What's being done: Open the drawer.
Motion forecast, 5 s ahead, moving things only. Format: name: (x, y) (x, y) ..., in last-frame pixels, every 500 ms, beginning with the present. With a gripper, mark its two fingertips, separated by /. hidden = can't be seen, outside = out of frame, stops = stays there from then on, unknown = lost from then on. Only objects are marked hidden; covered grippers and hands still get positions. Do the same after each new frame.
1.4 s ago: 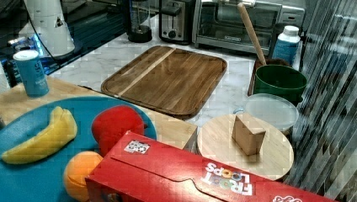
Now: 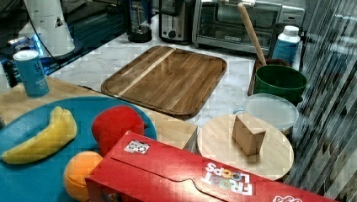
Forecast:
wooden drawer with black handle: (98, 132) (98, 132) (98, 132) (98, 132) (98, 132) (98, 132) (98, 132) (99, 131) (106, 125) (112, 120) (119, 114)
black robot gripper: outside outside (109, 63)/(143, 52) (121, 78)/(150, 66) (124, 90)/(150, 79) (117, 100)/(143, 91) (112, 105)/(140, 98) (111, 108)/(140, 102) (122, 102)/(150, 97) (133, 96)/(160, 92) (143, 90)/(171, 86)

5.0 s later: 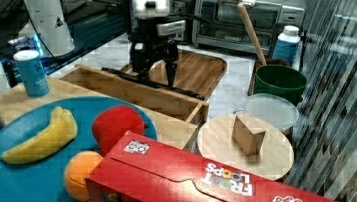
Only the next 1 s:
wooden drawer with black handle: (119, 114) (131, 104) (143, 94)
black robot gripper: (143, 90)/(171, 86) (154, 78)/(177, 74) (165, 66)/(183, 61)

